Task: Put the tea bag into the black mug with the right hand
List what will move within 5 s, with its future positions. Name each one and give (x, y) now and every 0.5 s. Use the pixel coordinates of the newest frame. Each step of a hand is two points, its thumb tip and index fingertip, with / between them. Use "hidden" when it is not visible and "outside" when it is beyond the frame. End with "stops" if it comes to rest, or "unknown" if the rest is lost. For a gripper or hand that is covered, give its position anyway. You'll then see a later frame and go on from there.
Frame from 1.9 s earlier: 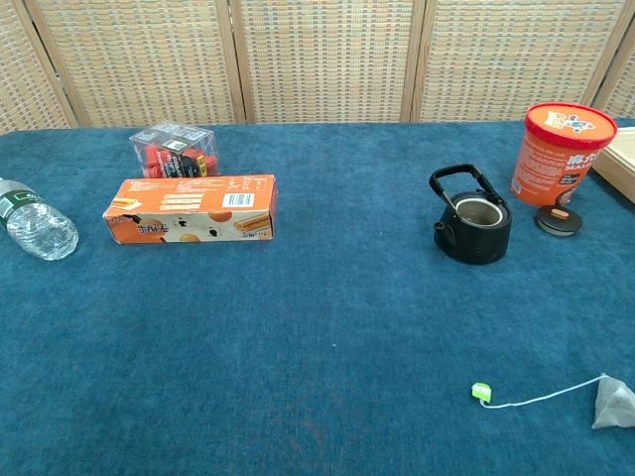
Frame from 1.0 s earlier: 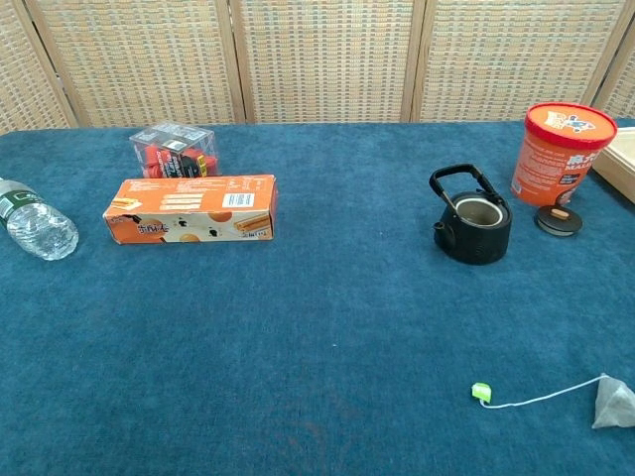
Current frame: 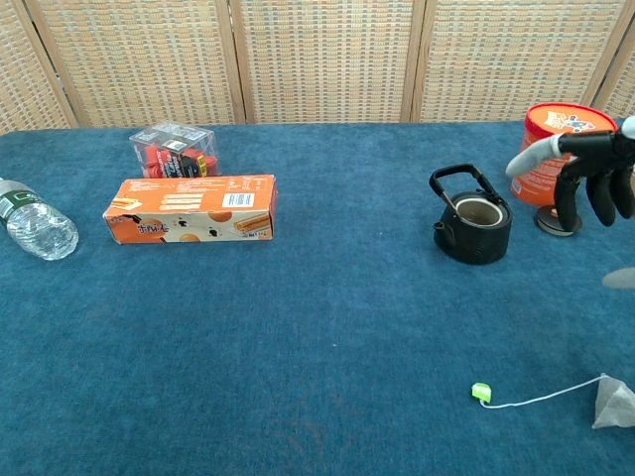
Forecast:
right robot hand: (604, 281)/(509, 173) (567, 329)/(493, 256) (561, 374)/(503, 319) (541, 411)/(492, 366) (521, 409)/(483, 371) (506, 409)/(479, 375) (499, 410)/(474, 376) (495, 409)/(470, 373) (487, 402)/(464, 368) (478, 403)/(456, 369) (479, 400)/(464, 370)

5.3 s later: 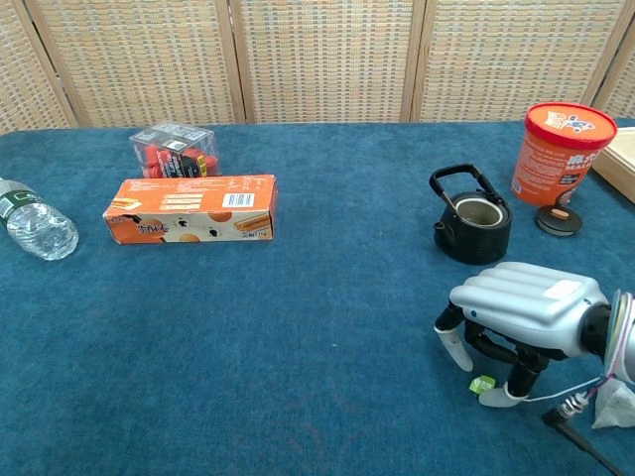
white tea bag with string and tag: (614, 405) (614, 405) (614, 405) (614, 405) (614, 405) (614, 405) (614, 405) (571, 376) (497, 320) (456, 258) (464, 218)
right robot hand: (480, 399)/(468, 370) (481, 396)/(472, 371) (480, 389)/(474, 369) (479, 379)/(475, 366) (476, 371)/(475, 362) (476, 364)/(477, 358) (477, 336)/(479, 331) (489, 263)/(491, 258) (495, 187)/(497, 182) (491, 133)/(494, 128) (502, 83)/(504, 77)

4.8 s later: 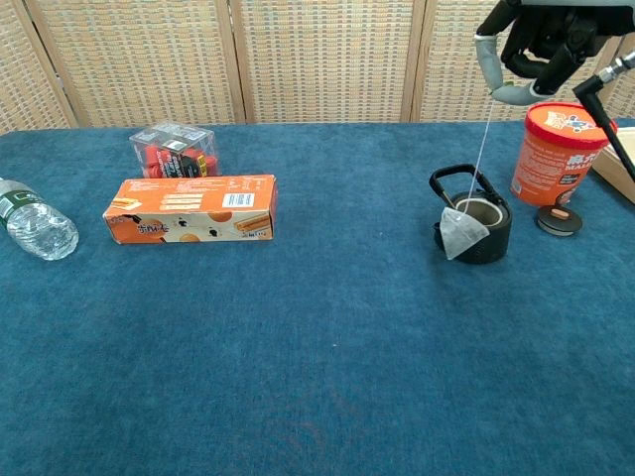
white tea bag with string and tag: (460, 231) (469, 199) (486, 195) (490, 205) (482, 209) stops
right robot hand: (493, 94)/(496, 88) (514, 65)/(517, 59) (523, 65)/(525, 60) (522, 91)/(525, 85) (515, 132)/(518, 127) (505, 171)/(501, 162) (501, 210)/(479, 194) (500, 217)/(454, 188) (514, 213)/(465, 194) (532, 223)/(484, 213) (527, 227)/(479, 218)

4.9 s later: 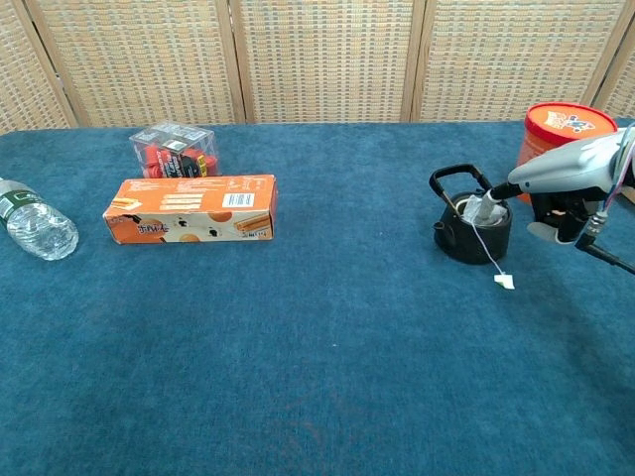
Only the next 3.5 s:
right robot hand: (528, 227)/(479, 218) (524, 229)/(478, 217) (533, 225)/(486, 214) (537, 224)/(491, 214) (534, 226)/(489, 216) (534, 209)/(486, 197) (563, 163)/(508, 118) outside

